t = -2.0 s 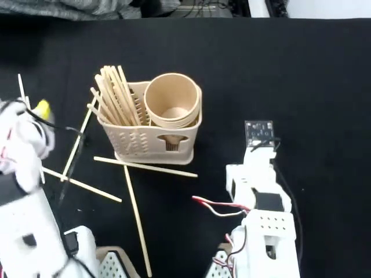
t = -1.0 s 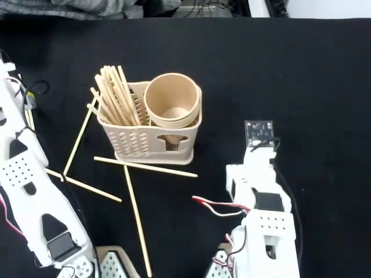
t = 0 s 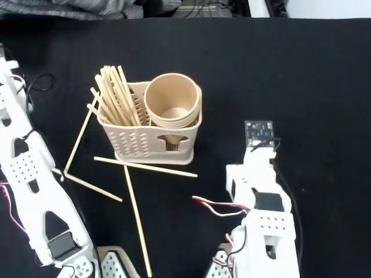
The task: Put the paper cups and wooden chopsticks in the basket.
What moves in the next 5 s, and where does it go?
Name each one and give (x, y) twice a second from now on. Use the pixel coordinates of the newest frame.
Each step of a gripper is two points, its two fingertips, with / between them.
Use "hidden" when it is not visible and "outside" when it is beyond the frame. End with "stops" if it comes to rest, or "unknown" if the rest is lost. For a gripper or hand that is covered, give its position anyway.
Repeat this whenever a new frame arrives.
wooden chopstick: hidden hidden (15, 129) (74, 92) (94, 59) (117, 93) (126, 104) stops
wooden chopstick: (77, 180) (79, 173) stops
left gripper: (25, 110)/(28, 109) (0, 109)/(3, 107) outside (56, 43)/(63, 41) (72, 21)/(81, 20) (99, 54)/(116, 52) (39, 100)/(70, 87) (28, 134)/(56, 121) (35, 165)/(55, 154) (42, 179)/(59, 169) (48, 183)/(65, 173)

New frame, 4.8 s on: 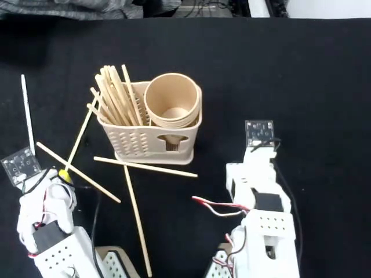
left gripper: (46, 181)/(63, 170) (50, 186)/(67, 177) (44, 192)/(60, 182) (43, 194)/(58, 185) (34, 180)/(51, 171) (17, 146)/(38, 136) (16, 114)/(35, 108) (13, 96)/(29, 89) (17, 94)/(29, 88) (24, 98)/(30, 97) (19, 97)/(23, 95)

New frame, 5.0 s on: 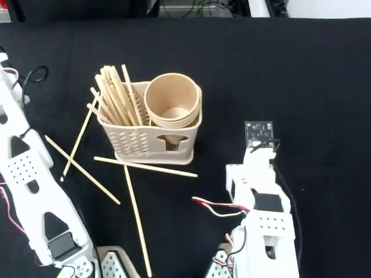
wooden chopstick: hidden hidden hidden (10, 141) (10, 99) (74, 63) (113, 63) (136, 88) (149, 103) stops
wooden chopstick: (82, 170) (82, 170) (82, 170) (82, 170) (82, 170) (82, 170) (82, 170) (82, 170) (80, 171) (73, 176) (66, 180)
left gripper: (19, 97)/(23, 95) (4, 108)/(8, 107) outside (0, 91)/(1, 89) (0, 86)/(2, 84) (57, 37)/(63, 35) (64, 32)/(77, 27) (37, 57)/(60, 46) (23, 82)/(50, 69) (31, 107)/(48, 99) (39, 132)/(46, 129)

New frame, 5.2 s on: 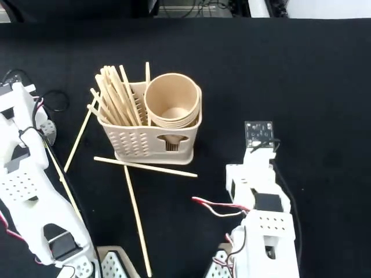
wooden chopstick: (64, 182) (35, 118) (2, 39) (83, 61) (165, 82) (182, 85) stops
left gripper: (42, 142)/(46, 141) outside outside outside (86, 40)/(91, 39) (43, 54)/(54, 49) (37, 82)/(54, 77) (60, 98)/(77, 95) (75, 102)/(90, 102) (84, 106)/(94, 107) (88, 110)/(93, 110)

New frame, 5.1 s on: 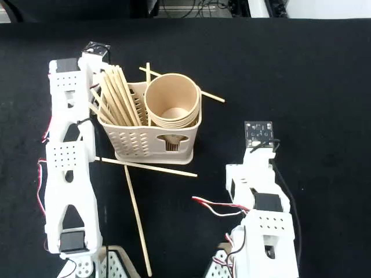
wooden chopstick: (80, 137) hidden hidden hidden (26, 61) (63, 48) (108, 76) (122, 101) (123, 102) stops
left gripper: (89, 111)/(93, 111) (43, 87)/(48, 86) (3, 73)/(8, 71) (2, 58)/(4, 55) (1, 42)/(1, 39) (39, 23)/(44, 20) (83, 37)/(105, 31) (82, 86)/(111, 79) (61, 143)/(85, 137) (52, 182)/(72, 176) (59, 193)/(77, 186)
right gripper: (247, 173)/(254, 173) (247, 173)/(254, 173) (247, 173)/(254, 173) (247, 173)/(254, 173) (247, 173)/(254, 173) (247, 173)/(254, 173) (247, 173)/(254, 173) (248, 169)/(255, 169) (249, 163)/(257, 162) (246, 144)/(254, 140) (235, 111)/(244, 103)

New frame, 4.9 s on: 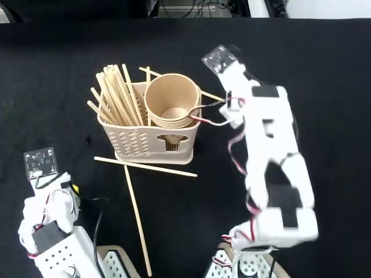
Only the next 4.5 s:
wooden chopstick: (182, 85) (182, 85) (182, 85) (182, 85) (198, 91) (218, 118) (238, 150) (244, 161) (241, 158) (239, 156)
right gripper: (237, 112)/(246, 104) (227, 108)/(235, 99) (217, 103)/(225, 94) (214, 100)/(218, 96) (228, 111)/(231, 107) (246, 144)/(250, 141) (265, 183)/(269, 180) (270, 196)/(273, 193) (265, 192)/(268, 189) (260, 189)/(264, 186)

